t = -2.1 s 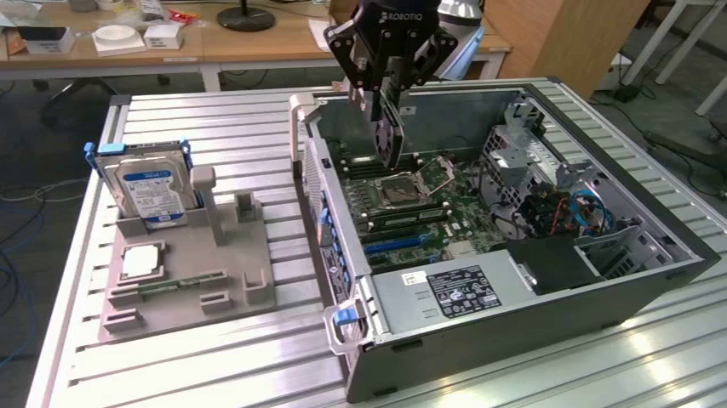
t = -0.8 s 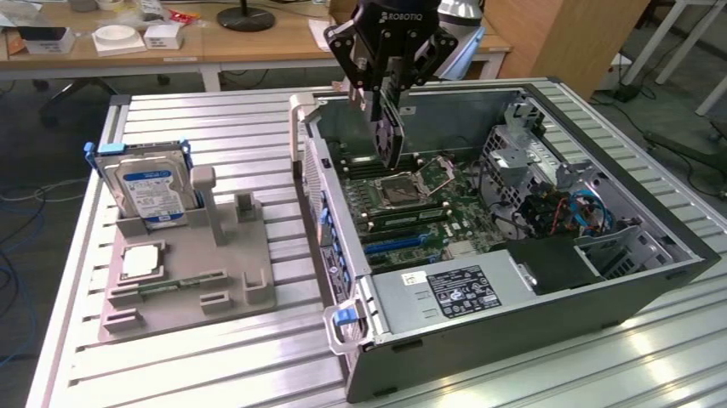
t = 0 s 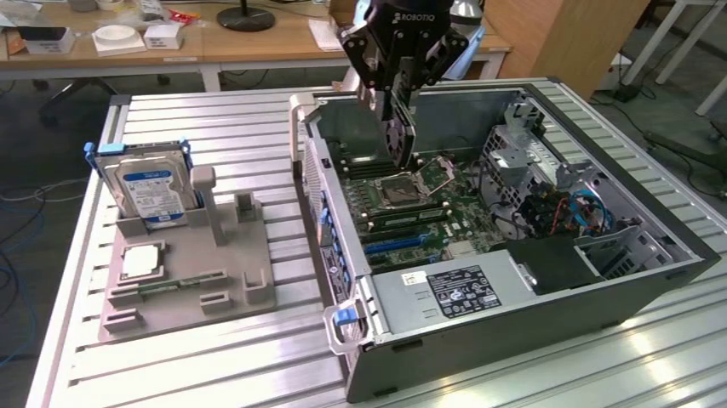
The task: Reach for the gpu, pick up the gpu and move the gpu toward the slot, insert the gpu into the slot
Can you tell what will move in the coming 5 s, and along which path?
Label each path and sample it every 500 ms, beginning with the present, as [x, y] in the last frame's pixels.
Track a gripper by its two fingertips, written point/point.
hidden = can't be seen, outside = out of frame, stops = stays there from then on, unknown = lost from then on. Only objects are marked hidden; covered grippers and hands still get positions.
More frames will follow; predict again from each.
graphics card: [391, 118] [392, 118] [394, 118] [396, 118] [402, 118] [408, 118] [412, 118] [416, 118] [419, 118] [423, 117] [426, 117]
gripper: [394, 118]/[381, 120] [395, 119]/[381, 120] [395, 118]/[381, 120] [400, 118]/[387, 119] [407, 118]/[394, 119] [412, 117]/[398, 118] [416, 117]/[403, 118] [419, 117]/[406, 118] [421, 116]/[408, 118] [425, 116]/[412, 117] [429, 116]/[417, 117]

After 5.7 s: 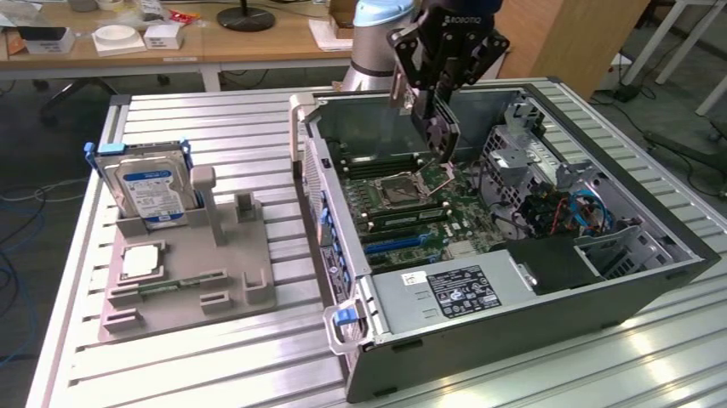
graphics card: [431, 117] [434, 117] [437, 117] [440, 117] [444, 116] [448, 116] stops
gripper: [434, 116]/[421, 117] [437, 115]/[424, 117] [440, 115]/[428, 116] [444, 115]/[431, 116] [449, 114]/[437, 116] [456, 114]/[444, 115] stops

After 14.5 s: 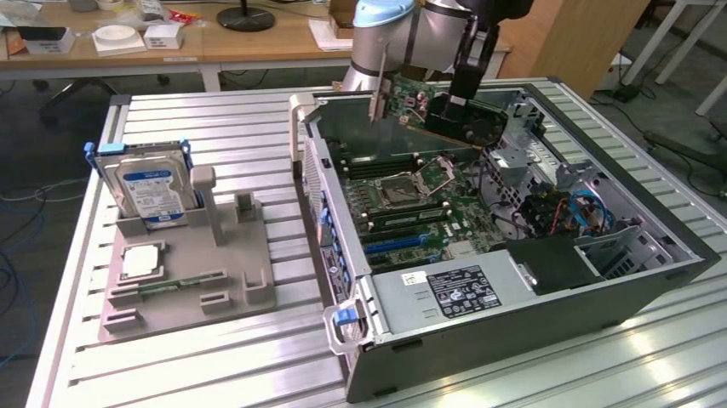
graphics card: [437, 112] [437, 113] [437, 114] [437, 114] [437, 115] [437, 116] [437, 117] [437, 118] [437, 120] [437, 124] [437, 128]

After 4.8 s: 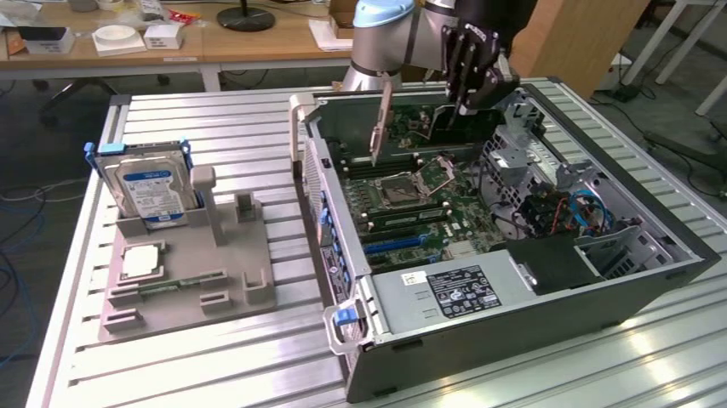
graphics card: [437, 126] [436, 132] [435, 138] [434, 143] [433, 146] [431, 150] [428, 154] [425, 158] [423, 163] [421, 171] [418, 181]
gripper: [449, 121]/[455, 129] [449, 126]/[454, 135] [448, 132]/[453, 140] [447, 136]/[452, 145] [446, 140]/[451, 148] [444, 144]/[448, 152] [441, 146]/[445, 154] [438, 150]/[442, 158] [438, 155]/[442, 163] [432, 170]/[437, 178] [432, 170]/[437, 178]

